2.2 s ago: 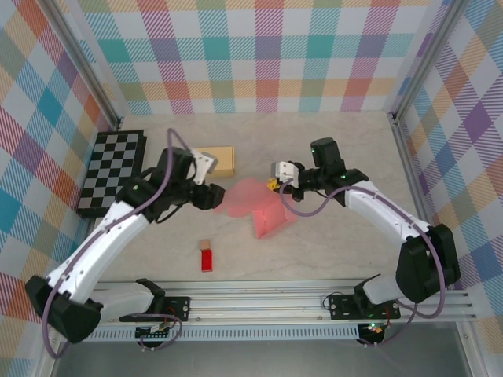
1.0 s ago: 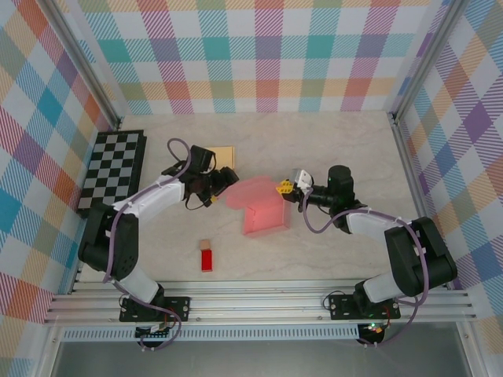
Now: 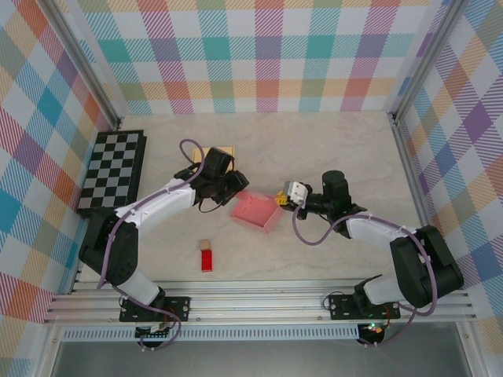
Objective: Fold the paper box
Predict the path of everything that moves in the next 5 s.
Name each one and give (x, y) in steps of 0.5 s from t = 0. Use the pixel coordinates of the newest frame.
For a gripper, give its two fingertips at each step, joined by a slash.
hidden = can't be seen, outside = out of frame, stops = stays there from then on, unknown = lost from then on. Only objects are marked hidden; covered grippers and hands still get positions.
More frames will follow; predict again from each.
robot's left gripper: (235, 195)/(246, 186) (241, 201)/(253, 196) (223, 183)/(245, 177) (225, 190)/(244, 183) (240, 196)/(257, 186) (242, 204)/(257, 199) (237, 205)/(253, 200) (234, 206)/(250, 201) (234, 204)/(251, 199) (210, 194)/(228, 196) (221, 197)/(235, 202)
robot's right gripper: (275, 200)/(276, 198) (278, 211)/(281, 201) (281, 203)/(281, 202) (279, 198)/(279, 197) (279, 200)/(279, 199) (279, 202)/(281, 196) (279, 206)/(283, 193) (283, 204)/(287, 192) (284, 204)/(284, 203) (283, 198)/(283, 198) (284, 195)/(284, 195)

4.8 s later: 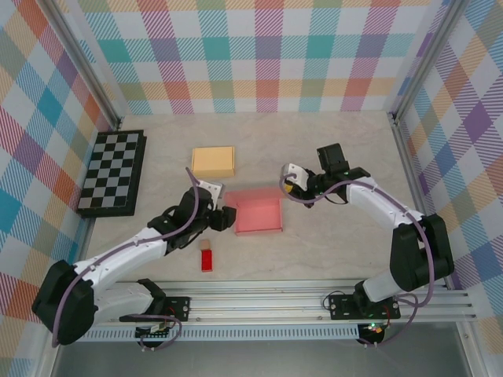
pink paper box: (257, 210) (258, 209) (260, 206) (256, 200) (250, 198) (248, 197) (245, 196) (246, 196) (248, 194) (250, 192) (251, 197)
robot's left gripper: (217, 206)/(232, 210) (232, 193)/(233, 193) (235, 190)/(236, 190) (230, 186)/(230, 186) (223, 183)/(224, 183) (223, 183)/(224, 183) (222, 182)/(223, 182) (222, 182)/(222, 182) (220, 181)/(220, 181) (227, 178)/(227, 178) (235, 189)/(235, 189)
robot's right gripper: (283, 193)/(283, 192) (284, 196)/(285, 196) (285, 196)/(285, 193) (285, 179)/(291, 168) (280, 180)/(285, 167) (270, 189)/(274, 176) (274, 193)/(278, 177) (270, 186)/(273, 175) (266, 175)/(267, 174) (270, 175)/(271, 174) (278, 187)/(278, 187)

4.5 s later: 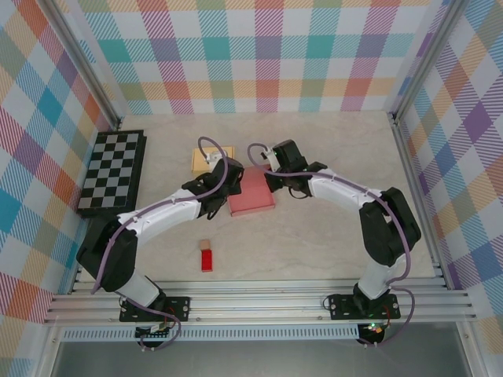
pink paper box: (250, 192) (251, 197) (253, 203) (255, 208) (244, 201) (247, 202) (251, 202) (255, 203) stops
robot's left gripper: (227, 178)/(227, 178) (235, 189)/(235, 189) (236, 192)/(236, 192) (232, 206)/(232, 206) (222, 217)/(222, 217) (223, 218)/(223, 218) (218, 215)/(232, 215) (222, 208)/(234, 204) (228, 213)/(241, 206) (231, 217)/(241, 211) (232, 220)/(242, 213)
robot's right gripper: (270, 175)/(271, 174) (278, 187)/(278, 187) (278, 192)/(279, 192) (275, 206)/(280, 205) (274, 211)/(288, 208) (255, 200)/(268, 197) (262, 206)/(275, 202) (264, 206)/(278, 203) stops

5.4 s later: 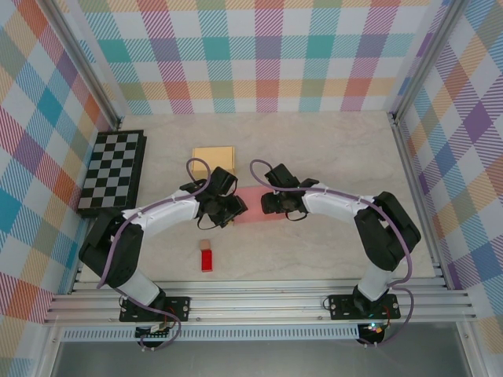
robot's left gripper: (233, 219)/(243, 212) (227, 225)/(247, 209) (232, 217)/(250, 200) (233, 220)/(251, 203) stops
robot's right gripper: (266, 205)/(281, 203) (266, 206)/(280, 204) (265, 206)/(279, 204) (264, 208)/(278, 207) (263, 209)/(277, 208) (264, 209)/(278, 207) (271, 205)/(286, 204) (268, 215)/(282, 216) (266, 216)/(280, 218) (272, 222)/(282, 223) (272, 222)/(280, 223)

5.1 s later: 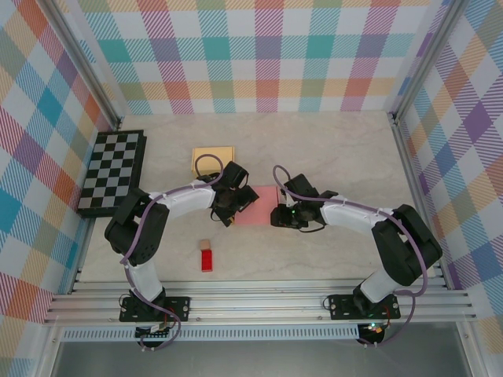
robot's left gripper: (235, 219)/(254, 203) (235, 219)/(254, 203) (235, 219)/(254, 202) (236, 218)/(254, 202) (235, 218)/(253, 202) (233, 215)/(251, 199) (236, 217)/(254, 200) (237, 225)/(257, 210) (225, 192)/(245, 183) (237, 193)/(255, 188) (248, 193)/(264, 189)
robot's right gripper: (273, 222)/(281, 222) (274, 222)/(282, 222) (275, 221)/(282, 221) (277, 220)/(285, 220) (281, 218)/(284, 220) (275, 210)/(276, 210) (274, 204)/(276, 205) (279, 197)/(281, 198) (279, 196)/(281, 197) (275, 202)/(278, 203) (274, 196)/(276, 197)

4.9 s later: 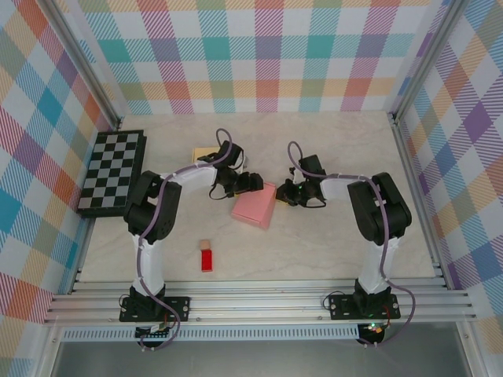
pink paper box: (255, 205) (261, 200) (264, 202) (264, 202) (263, 199) (263, 199) (263, 199) (261, 200) (264, 201) (268, 203) (268, 205)
robot's left gripper: (246, 194)/(262, 190) (254, 190)/(269, 186) (252, 194)/(269, 189) (245, 210)/(262, 204) (247, 213)/(265, 207) (245, 214)/(264, 209) (246, 214)/(264, 209) (246, 215)/(263, 205) (243, 212)/(260, 201) (245, 200)/(264, 192) (260, 186)/(278, 181)
robot's right gripper: (274, 198)/(276, 199) (277, 192)/(279, 193) (287, 197)/(289, 198) (287, 224)/(289, 225) (276, 222)/(278, 223) (283, 212)/(285, 213) (279, 214)/(282, 215) (272, 217)/(274, 219) (269, 220)/(271, 221) (291, 214)/(293, 215) (295, 201)/(297, 203)

